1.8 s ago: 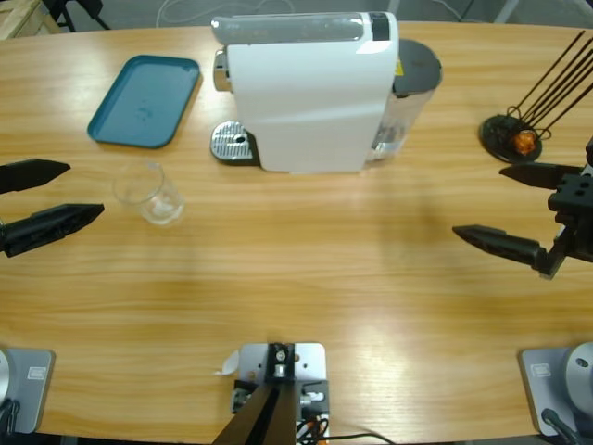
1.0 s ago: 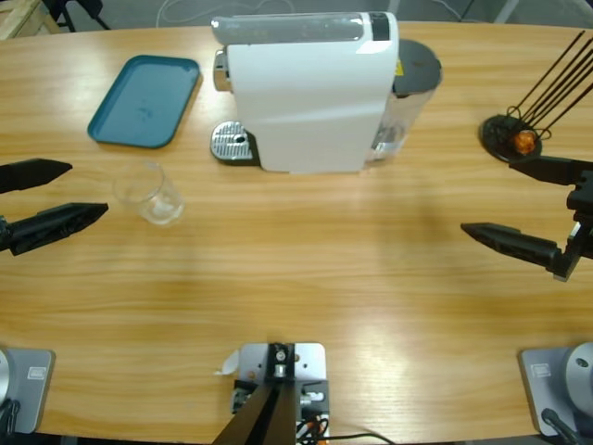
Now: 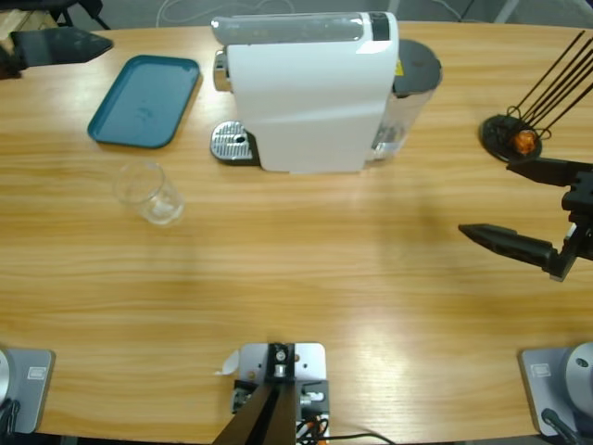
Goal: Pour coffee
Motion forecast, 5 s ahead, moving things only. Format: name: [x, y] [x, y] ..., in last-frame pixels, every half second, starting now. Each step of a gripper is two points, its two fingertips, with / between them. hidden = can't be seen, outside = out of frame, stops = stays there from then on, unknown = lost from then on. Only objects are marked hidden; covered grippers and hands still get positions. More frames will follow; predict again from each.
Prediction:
silver coffee machine lever: [287, 28] [287, 28] [287, 28] [287, 28] [288, 27] [300, 22] [329, 15] [357, 7] stops
left gripper: [100, 37]/[114, 44] [141, 34]/[152, 40] [181, 31]/[191, 36] [207, 28]/[215, 32] [214, 20]/[220, 28] [192, 24]/[195, 35] [113, 53]/[119, 60] [33, 82]/[43, 85] [17, 106]/[27, 110] [19, 118]/[29, 122] [19, 119]/[29, 122]
right gripper: [506, 167]/[458, 227] [506, 167]/[458, 227] [505, 167]/[458, 227] [505, 167]/[457, 228] [502, 169]/[455, 229] [498, 172]/[452, 228] [493, 173]/[450, 222] [489, 174]/[448, 217] [548, 123]/[519, 134] [536, 128]/[530, 133] [524, 135]/[518, 147]

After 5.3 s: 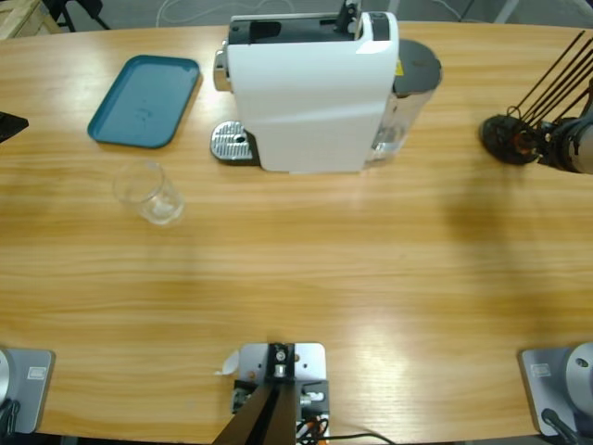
orange coffee capsule: [524, 142] hidden hidden hidden hidden hidden hidden [271, 72] [245, 34] [232, 24] [240, 18]
left gripper: [19, 119]/[29, 122] [19, 119]/[29, 122] [19, 119]/[29, 122] [20, 121]/[31, 125] [18, 123]/[33, 128] [4, 124]/[38, 135] [17, 129]/[51, 145] [31, 134]/[65, 154] [31, 138]/[66, 159] stops
right gripper: [520, 133]/[514, 146] [517, 134]/[511, 146] [517, 136]/[512, 146] [520, 135]/[515, 145] [532, 121]/[527, 130] outside outside [266, 44]/[272, 98] [247, 20]/[252, 54] [235, 12]/[240, 43] [243, 8]/[247, 35]

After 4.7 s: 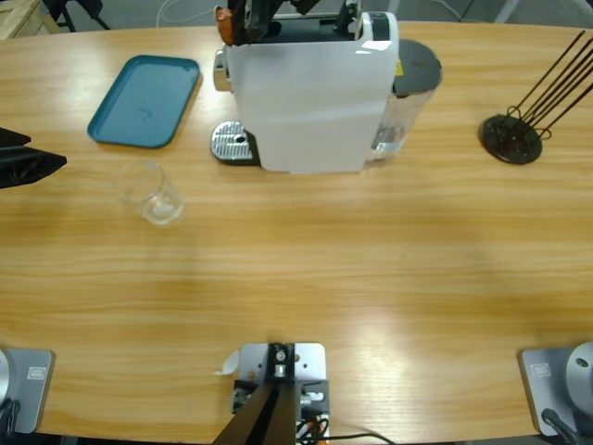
orange coffee capsule: [226, 26] [249, 12] [247, 17] [247, 22] [248, 24] hidden hidden hidden hidden hidden hidden
right gripper: [230, 14]/[234, 44] [251, 4]/[256, 30] [250, 9]/[255, 34] [250, 14]/[253, 39] [251, 17]/[251, 41] [252, 14]/[251, 37] [254, 8]/[253, 30] outside outside outside outside

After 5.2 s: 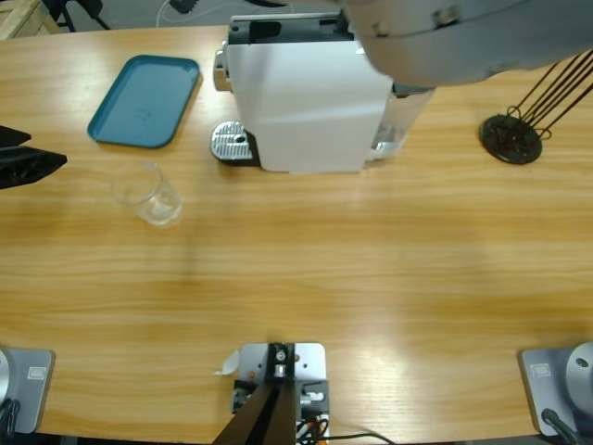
left gripper: [31, 137]/[68, 159] [32, 138]/[67, 159] [34, 139]/[69, 162] [35, 141]/[72, 164] [37, 141]/[74, 164] [39, 143]/[76, 166] [42, 144]/[79, 167] [43, 145]/[81, 167] [45, 145]/[82, 168] stops

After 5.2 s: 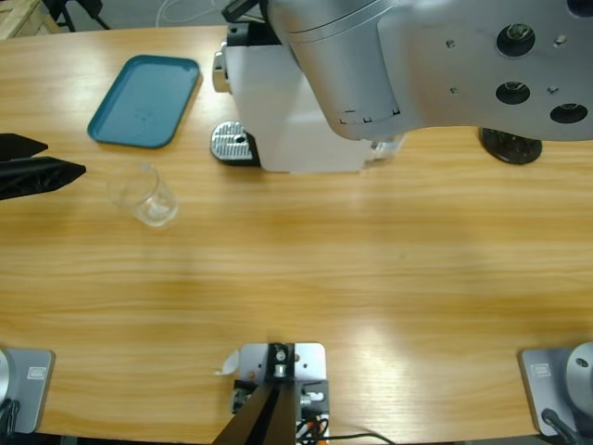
silver coffee machine lever: hidden [356, 7] [356, 7] [356, 7] [354, 7] [343, 7] [325, 6] hidden hidden hidden [287, 28]

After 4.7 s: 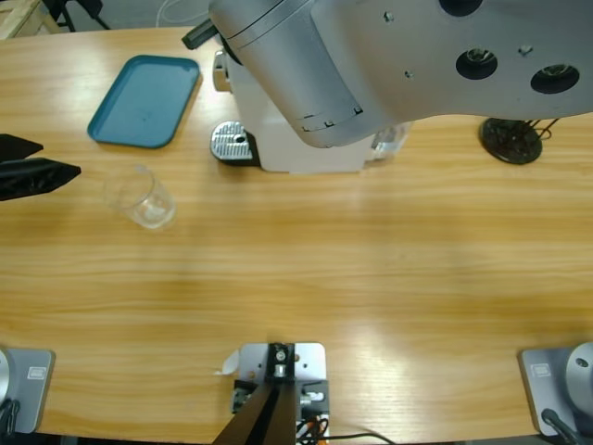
clear glass cup: [140, 197] [139, 197] [139, 197] [139, 197] [141, 184] [149, 163] [185, 116] [221, 100] [222, 119] [222, 123] [221, 124]
left gripper: [44, 147]/[82, 170] [39, 144]/[82, 164] [67, 154]/[112, 169] [118, 191]/[159, 207] [126, 177]/[166, 195] [140, 157]/[178, 177] [179, 110]/[215, 131] [214, 95]/[246, 113] [220, 111]/[248, 131] [216, 110]/[248, 139] [204, 125]/[248, 159]
right gripper: outside [295, 0]/[274, 7] [508, 94]/[451, 160] [515, 123]/[458, 199] [522, 119]/[463, 192] [529, 113]/[470, 183] [538, 106]/[485, 168] [548, 99]/[495, 159] [562, 110]/[510, 169] [587, 132]/[537, 194] [591, 139]/[546, 202]

